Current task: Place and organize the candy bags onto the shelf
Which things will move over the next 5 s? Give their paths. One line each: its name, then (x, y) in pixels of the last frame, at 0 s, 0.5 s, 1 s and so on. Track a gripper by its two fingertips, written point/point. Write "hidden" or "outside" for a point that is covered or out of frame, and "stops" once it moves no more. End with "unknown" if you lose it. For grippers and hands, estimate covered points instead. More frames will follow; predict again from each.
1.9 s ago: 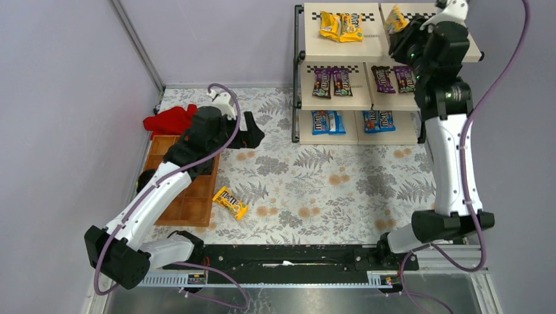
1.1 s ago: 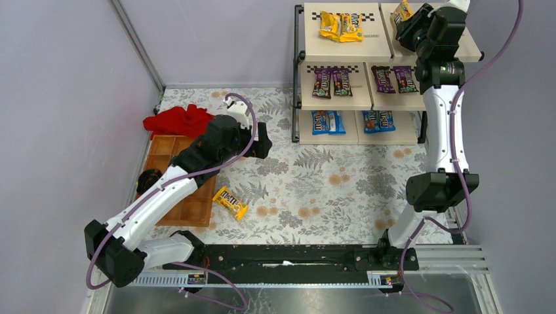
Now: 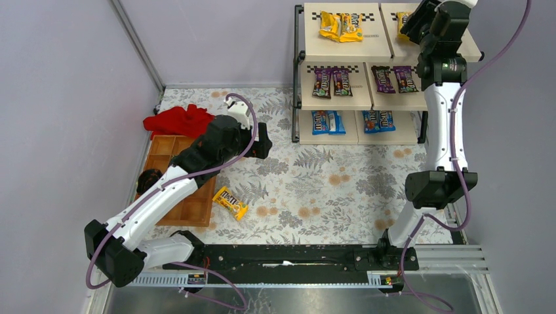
yellow candy bag: (230, 203) (230, 203) (230, 203) (230, 203) (230, 203) (230, 203) (230, 203) (230, 203) (230, 203) (241, 197) (258, 187)
robot's left gripper: (247, 138)/(271, 143) (247, 139)/(272, 143) (244, 137)/(268, 141) (244, 137)/(268, 141) (244, 137)/(268, 141) (249, 149)/(272, 150) (233, 190)/(256, 181) (225, 206)/(245, 191) (226, 209)/(241, 195) (231, 205)/(238, 197) (252, 192)/(257, 185)
robot's right gripper: (408, 17)/(425, 25) (395, 21)/(418, 28) (376, 25)/(395, 30) (379, 30)/(397, 36) (366, 47)/(385, 52) (331, 127)/(343, 119) (288, 179)/(298, 174) (272, 195)/(285, 188) (273, 196)/(287, 189) (273, 194)/(287, 188) (271, 190)/(285, 189)

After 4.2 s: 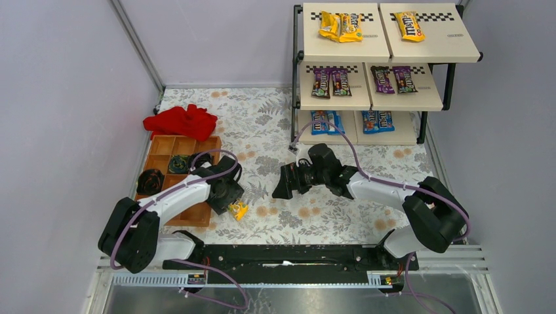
yellow candy bag: (230, 203) (247, 193) (264, 183) (276, 177) (286, 172) (298, 160) (300, 127) (323, 59) (389, 22) (461, 3) (451, 11)
robot's left gripper: (226, 209)/(239, 197) (236, 202)/(242, 196) (263, 186)/(267, 179) (274, 178)/(277, 172) (274, 182)/(279, 166) (250, 165)/(262, 146) (214, 130)/(234, 118) (209, 126)/(234, 121) (213, 129)/(240, 127) (217, 130)/(244, 130) (217, 131)/(244, 131)
robot's right gripper: (273, 195)/(287, 188) (272, 193)/(287, 189) (270, 190)/(284, 189) (274, 183)/(283, 182) (280, 181)/(280, 181) (301, 171)/(301, 171) (302, 139)/(302, 139) (322, 79)/(322, 79) (393, 14)/(393, 14) (457, 5)/(457, 5) (447, 15)/(447, 15)

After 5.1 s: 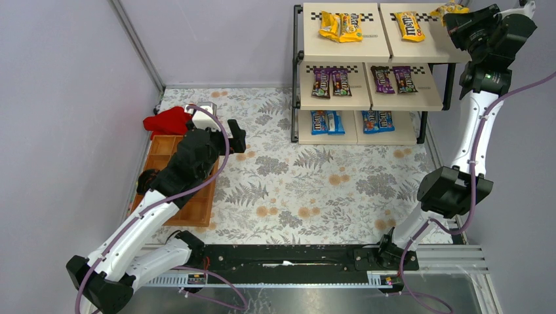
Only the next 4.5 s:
yellow candy bag: (449, 12) (441, 16) (438, 16) (436, 20) (435, 23) stops
robot's left gripper: (217, 131)/(244, 131) (217, 131)/(243, 130) (217, 131)/(244, 130) (217, 131)/(244, 130) (217, 131)/(244, 131) (218, 131)/(244, 131) (218, 131)/(245, 131) (219, 129)/(246, 128) (210, 98)/(238, 97) (156, 92)/(186, 92)
robot's right gripper: (446, 16)/(446, 16) (440, 20)/(440, 20) (435, 18)/(435, 18) (433, 18)/(434, 22) (435, 18)/(439, 32) (438, 18)/(447, 42) (436, 13)/(447, 36) (397, 59)/(419, 71) (383, 113)/(413, 109) (400, 130)/(434, 127)

